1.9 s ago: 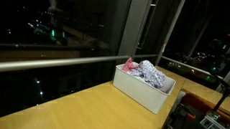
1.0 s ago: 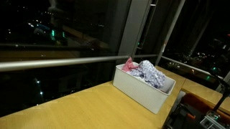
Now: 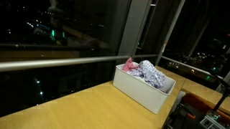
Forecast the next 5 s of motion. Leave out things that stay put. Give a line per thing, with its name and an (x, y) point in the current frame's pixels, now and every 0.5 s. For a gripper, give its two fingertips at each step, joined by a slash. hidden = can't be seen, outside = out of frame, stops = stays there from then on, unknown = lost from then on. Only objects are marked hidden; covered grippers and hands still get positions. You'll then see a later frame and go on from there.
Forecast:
lilac checkered shirt: (149, 74) (149, 74) (149, 74) (149, 74) (149, 76) (150, 78) (151, 80) (151, 78) (157, 62) (156, 32) (134, 20)
white towel: (144, 84) (144, 84) (144, 84) (144, 84) (144, 84) hidden hidden (150, 87) (154, 77) (150, 58) (137, 54)
pink garment: (134, 70) (134, 70) (134, 70) (134, 70) (134, 70) (134, 71) (135, 73) (136, 75) (137, 76) (140, 78) (141, 78)
gripper: outside (207, 48)/(208, 51) (171, 43)/(166, 46) (155, 55)/(149, 58) (148, 70)/(142, 73) (145, 85)/(139, 88) (145, 85)/(142, 87) (155, 79)/(155, 80) (165, 54)/(165, 54) (166, 16)/(166, 16) outside

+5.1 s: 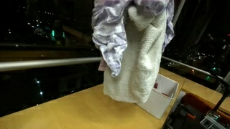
lilac checkered shirt: (128, 18) (104, 43) (94, 73) (88, 105) (86, 115) stops
white towel: (134, 54) (111, 85) hidden hidden hidden hidden hidden hidden hidden hidden hidden
pink garment: (141, 78) (141, 78) (141, 78) (141, 78) (141, 78) (141, 78) (140, 79) (140, 79) (141, 79) (144, 77) (151, 63)
navy garment: hidden hidden hidden (141, 84) (141, 84) (141, 84) (141, 85) (141, 86) (142, 86) (146, 84) (151, 75)
white knit cloth: hidden (146, 90) (146, 90) (146, 90) (146, 90) (146, 90) (146, 90) (146, 90) (147, 90) (148, 87) (151, 76)
gripper: outside outside (141, 8)/(135, 9) (144, 36)/(137, 40) (146, 58)/(141, 62) (144, 75)/(138, 80) (144, 83)/(139, 89) (142, 86)/(139, 90) (142, 86)/(140, 88) (145, 82)/(143, 84) (152, 66)/(151, 68)

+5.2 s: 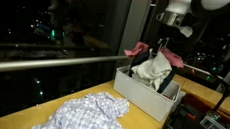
pink garment: (154, 54) (139, 50) (124, 45) (106, 53) (86, 109) (86, 107) stops
navy garment: (153, 71) (136, 76) (120, 81) (101, 92) (82, 122) stops
white knit cloth: (152, 71) (136, 74) (121, 78) (106, 88) (98, 125) stops
gripper: (155, 56)/(153, 58) (158, 25)/(157, 27) (146, 5)/(144, 8) (119, 22)/(113, 28) (128, 13)/(119, 16) (141, 39)/(135, 43) (150, 69)/(145, 75) (160, 81)/(155, 86) (156, 85)/(151, 91) (152, 92)/(148, 97) (150, 95)/(148, 97)

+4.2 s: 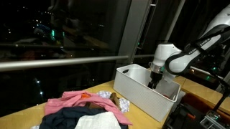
peach garment: (148, 94) (149, 93) (149, 92) (150, 83) (151, 61) (145, 39) (118, 70) (103, 109) (102, 111) stops
gripper: (154, 88)/(149, 94) (151, 93)/(148, 98) (151, 94)/(149, 96) (155, 85)/(154, 86) (159, 57)/(159, 57) (161, 25)/(160, 26) (142, 18)/(141, 19) (137, 20)/(132, 23) (148, 38)/(142, 42) (154, 66)/(149, 71) (158, 85)/(154, 90)

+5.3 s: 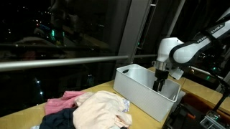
green plush toy: hidden hidden hidden hidden (159, 78) (158, 60) (144, 57) (127, 73) (123, 81) (119, 82) (118, 82)
round red toy: hidden hidden hidden hidden (155, 70) (152, 50) (137, 44) (122, 56) (113, 85) (111, 89) (111, 90)
light grey sock: hidden hidden hidden hidden (152, 82) (148, 64) (134, 64) (118, 84) (124, 100) (128, 102) (128, 102)
gripper: (159, 91)/(155, 96) (158, 96)/(154, 102) (157, 100)/(154, 104) (155, 96)/(154, 97) (158, 73)/(158, 74) (157, 53)/(156, 53) (140, 49)/(139, 50) (130, 52)/(127, 55) (133, 48)/(126, 54) (136, 48)/(130, 54) (136, 48)/(130, 54)

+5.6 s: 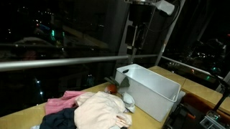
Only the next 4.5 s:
pink garment: (86, 107) (86, 107) (86, 107) (86, 107) (86, 107) (86, 107) (87, 106) (90, 102) (91, 99) (92, 97)
navy garment: (82, 121) (82, 121) (82, 121) (82, 121) (82, 122) (82, 122) (83, 121) (90, 116) (110, 99) (138, 79)
white knit cloth: (98, 124) (98, 124) (98, 124) (98, 124) (98, 126) (98, 127) (100, 127) (106, 123) (114, 117) (126, 119)
peach garment: (102, 111) (102, 111) (102, 111) (102, 111) (103, 112) (103, 113) (104, 111) (112, 99) (132, 73) (158, 45)
gripper: (136, 48)/(130, 54) (135, 50)/(128, 56) (118, 66)/(108, 77) (112, 83)/(100, 98) (105, 106)/(94, 124) (103, 115)/(96, 126) (101, 118)/(100, 119) (109, 104)/(109, 104) (130, 73)/(130, 73) (156, 45)/(156, 45)

